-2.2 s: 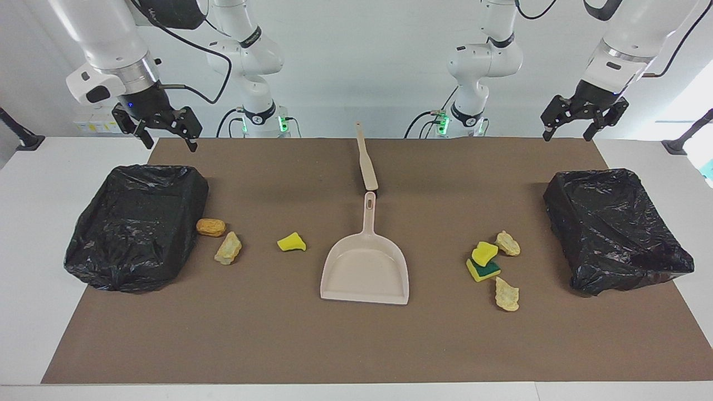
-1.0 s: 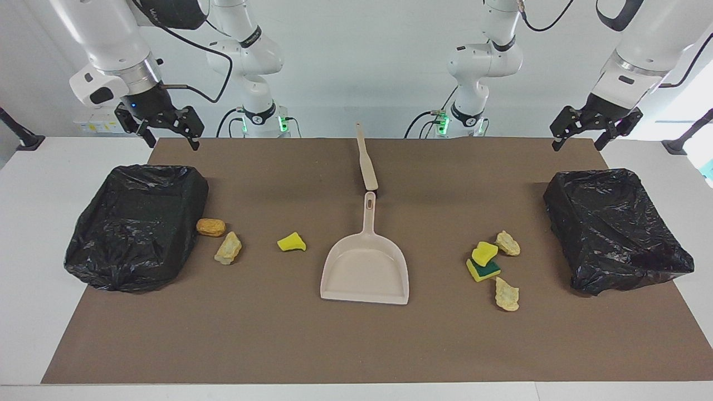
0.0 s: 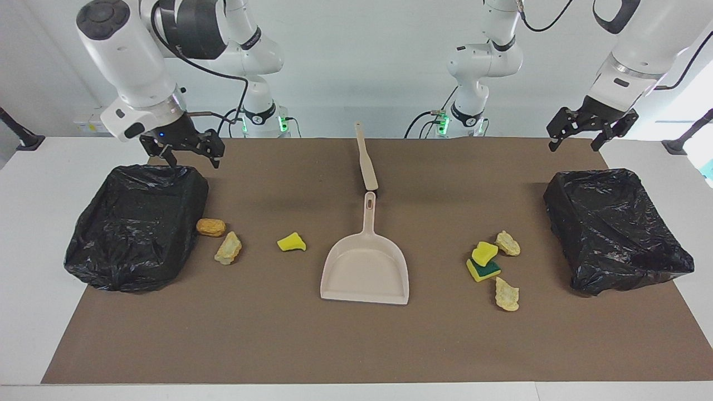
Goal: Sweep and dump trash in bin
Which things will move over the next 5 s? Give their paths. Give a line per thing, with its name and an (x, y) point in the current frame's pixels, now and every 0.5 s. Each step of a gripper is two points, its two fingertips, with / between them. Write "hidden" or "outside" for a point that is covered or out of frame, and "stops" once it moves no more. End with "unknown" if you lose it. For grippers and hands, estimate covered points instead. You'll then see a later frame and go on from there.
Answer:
beige dustpan: (365, 262) (365, 262) (365, 262) (365, 262) (365, 262) (366, 261) (363, 261) (361, 264) (353, 261) (349, 248) (343, 234)
beige hand brush: (367, 163) (367, 163) (367, 163) (367, 163) hidden hidden hidden (367, 163) (367, 163) (371, 161) (382, 164)
robot's left gripper: (554, 148)/(593, 148) (540, 142)/(578, 142) (498, 130)/(536, 131) (443, 116)/(477, 118) (411, 118)/(442, 120) (386, 116)/(414, 117) (362, 120)/(388, 119) (348, 132)/(372, 129) (349, 137)/(371, 133) (355, 137)/(361, 136) (363, 133)/(370, 132)
robot's right gripper: (177, 165)/(216, 166) (231, 198)/(268, 197) (292, 215)/(326, 216) (332, 213)/(364, 216) (347, 214)/(378, 218) (351, 214)/(375, 217) (360, 215)/(370, 216) (350, 220)/(360, 218) (319, 219)/(329, 213) (306, 217)/(315, 210) (284, 217)/(290, 207)

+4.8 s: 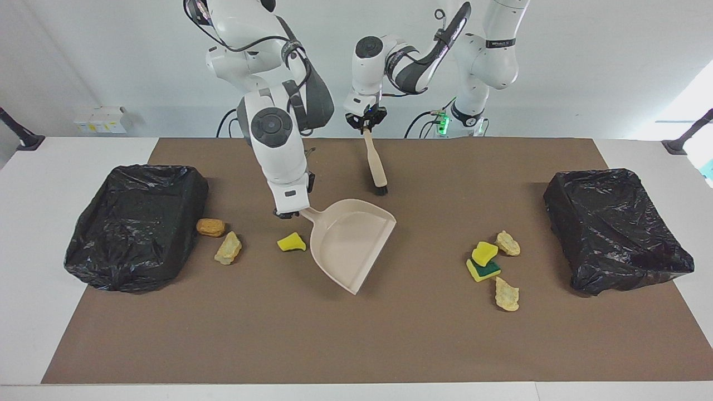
beige dustpan: (346, 239) (337, 224) (342, 225) (348, 233) (348, 234) (349, 234) stops
beige hand brush: (374, 160) (398, 171) (457, 199) (502, 219) (533, 233) (529, 244) (517, 251) (470, 246) (414, 226) (392, 214) (427, 218)
green and yellow sponge: (482, 268) (482, 268) (482, 268) (482, 268) (482, 268) (482, 268) (480, 268) (448, 260) (395, 240) (369, 231) (369, 233)
yellow sponge piece: (485, 253) (485, 253) (485, 253) (485, 253) (485, 253) (485, 253) (482, 252) (451, 244) (396, 226) (372, 219) (374, 221)
golden bread piece: (508, 243) (508, 243) (508, 243) (508, 243) (508, 243) (507, 243) (501, 243) (489, 242) stops
pale bread piece: (507, 294) (507, 294) (507, 294) (507, 294) (507, 294) (507, 294) (503, 294) (470, 298) stops
robot's left gripper: (361, 133)/(367, 132) (379, 143)/(386, 140) (435, 163)/(443, 161) (491, 186)/(500, 184) (516, 195)/(524, 194) (513, 210)/(521, 209) (501, 220)/(510, 219) (460, 214)/(468, 215) (404, 193)/(412, 193) (378, 180)/(386, 180) (410, 182)/(417, 181)
robot's right gripper: (296, 214)/(303, 205) (284, 218)/(286, 207) (293, 219)/(295, 209) (299, 229)/(300, 219) (299, 230)/(300, 220) (301, 230)/(302, 220) (301, 230)/(303, 220) (306, 228)/(307, 218) stops

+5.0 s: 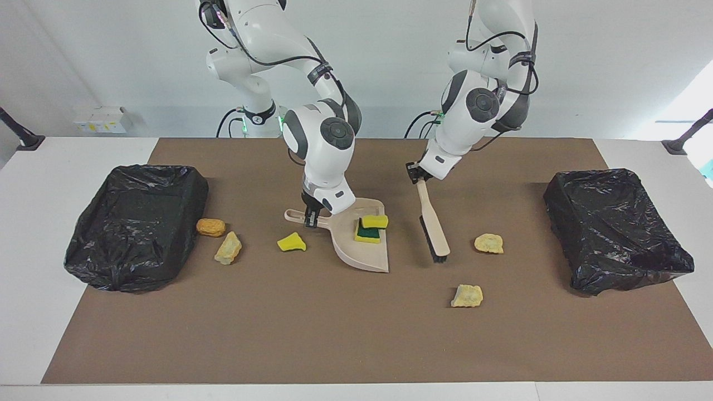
beige hand brush: (430, 218) (484, 225) (513, 228) (479, 226) (432, 221) (398, 212) (392, 209) (425, 225) (476, 251) (494, 267) (480, 274)
green and yellow sponge: (369, 233) (369, 233) (369, 233) (369, 233) (367, 232) (358, 230) (349, 229) stops
yellow sponge piece: (374, 222) (374, 222) (374, 222) (374, 222) (373, 221) (365, 219) (355, 217) stops
golden bread piece: (489, 243) (489, 243) (489, 243) (458, 242) (415, 238) (382, 231) (372, 230) stops
robot's left gripper: (413, 182)/(421, 181) (461, 192)/(469, 190) (496, 196)/(504, 194) (473, 193)/(481, 192) (422, 188)/(430, 188) (381, 177)/(389, 177) (377, 176)/(385, 176) (406, 185)/(414, 184) (465, 211)/(474, 211) (493, 232)/(502, 234) (490, 240)/(499, 243)

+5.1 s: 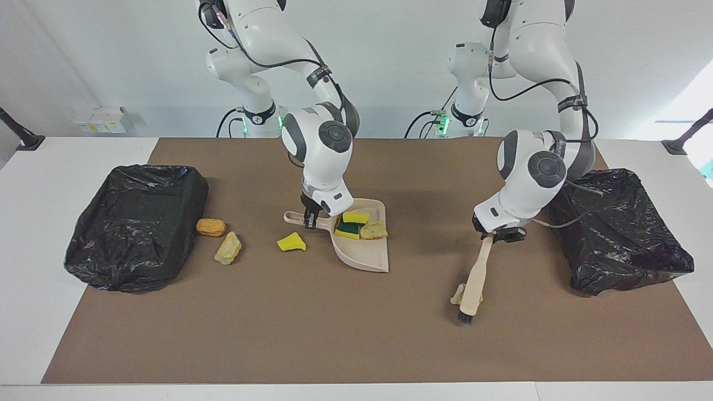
beige dustpan: (354, 233) (354, 233) (354, 233) (353, 236) (345, 238) (328, 238) (296, 228) (240, 206) (165, 187) (111, 185) (89, 185)
beige hand brush: (477, 275) (427, 245) (396, 222) (404, 219) (417, 211) (407, 184) (390, 158) (386, 157) (381, 161) stops
green and yellow sponge: (349, 229) (349, 229) (347, 228) (345, 229) (338, 232) (322, 232) (290, 222) (235, 200) (161, 181) (109, 178) (100, 183)
yellow sponge piece: (355, 217) (355, 217) (353, 216) (352, 217) (345, 218) (329, 217) (298, 206) (243, 184) (171, 166) (122, 165) (116, 174)
golden bread piece: (373, 231) (373, 231) (369, 226) (368, 224) (363, 226) (349, 224) (318, 213) (265, 191) (193, 173) (155, 194) (159, 213)
pale bread piece: (466, 295) (415, 264) (382, 240) (374, 237) (368, 241) (353, 240) (323, 229) (269, 206) (195, 189) (147, 186) (139, 210)
robot's left gripper: (484, 238)/(493, 241) (435, 210)/(443, 214) (392, 182)/(399, 185) (410, 181)/(417, 183) (417, 177)/(425, 179) (399, 145)/(407, 145) (383, 122)/(391, 121) (377, 129)/(384, 128) (369, 134)/(376, 133) (368, 134)/(375, 134) (360, 133)/(381, 133)
robot's right gripper: (307, 229)/(308, 220) (307, 229)/(308, 220) (306, 229)/(308, 219) (303, 231)/(305, 222) (301, 230)/(303, 220) (278, 230)/(281, 220) (242, 225)/(245, 214) (184, 202)/(188, 191) (97, 179)/(102, 168) (34, 164)/(41, 154) (23, 157)/(30, 146)

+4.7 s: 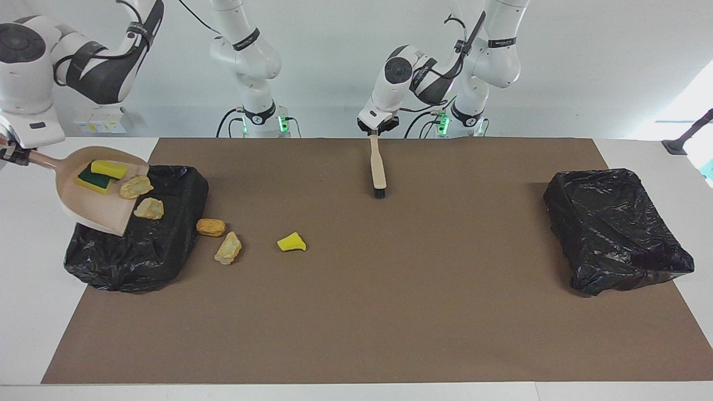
beige dustpan: (96, 187) (85, 184) (69, 185) (95, 179) (168, 190) (215, 206) (255, 226) (319, 244) (364, 261) (378, 268) (378, 268)
green and yellow sponge: (95, 179) (102, 185) (120, 208) hidden (120, 206) stops
yellow sponge piece: (109, 168) (119, 177) (135, 201) stops
golden bread piece: (149, 208) (165, 215) (165, 215) (165, 215) hidden (165, 215) stops
pale bread piece: (136, 187) (140, 223) stops
robot's left gripper: (367, 134)/(376, 134) (354, 131)/(380, 132) (367, 144)/(395, 144) (437, 154)/(469, 154) (509, 151)/(545, 150) (522, 146)/(560, 145) (526, 144)/(565, 143) (536, 144)/(575, 143) stops
robot's right gripper: (23, 162)/(30, 152) (16, 153)/(23, 143) (3, 151)/(9, 139) (24, 142)/(32, 132) (106, 161)/(114, 152) (165, 163)/(177, 157) (232, 174)/(245, 170) (307, 193)/(319, 191) (361, 210)/(373, 211) (370, 222)/(391, 222) (365, 211)/(398, 210)

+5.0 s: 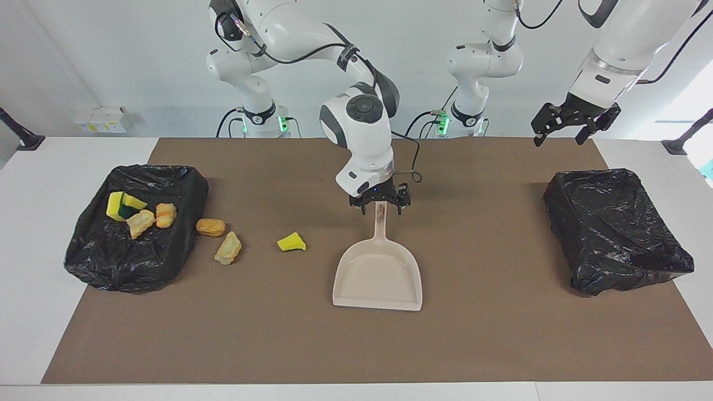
beige dustpan: (378, 268) (378, 268) (378, 268) (378, 268) (378, 268) (378, 268) (378, 268) (378, 268) (381, 269) (389, 273) (385, 251)
beige hand brush: hidden (377, 163) (377, 163) (377, 163) (377, 163) hidden hidden hidden (355, 166) (330, 173) (281, 191)
robot's left gripper: (539, 143)/(578, 141) (536, 140)/(575, 139) (524, 143)/(563, 141) (473, 175)/(511, 177) (417, 203)/(453, 204) (367, 204)/(398, 205) (362, 210)/(392, 209) (366, 212)/(389, 211) (376, 215)/(386, 215) (391, 216)/(401, 217) (411, 194)/(421, 198)
robot's right gripper: (366, 212)/(398, 212) (361, 181)/(392, 180) (358, 156)/(387, 156) (355, 143)/(382, 144) (359, 144)/(383, 143) (366, 141)/(383, 140) (369, 140)/(382, 139) (369, 139)/(376, 139) (360, 142)/(367, 142) (332, 143)/(339, 144) (285, 161)/(293, 162)

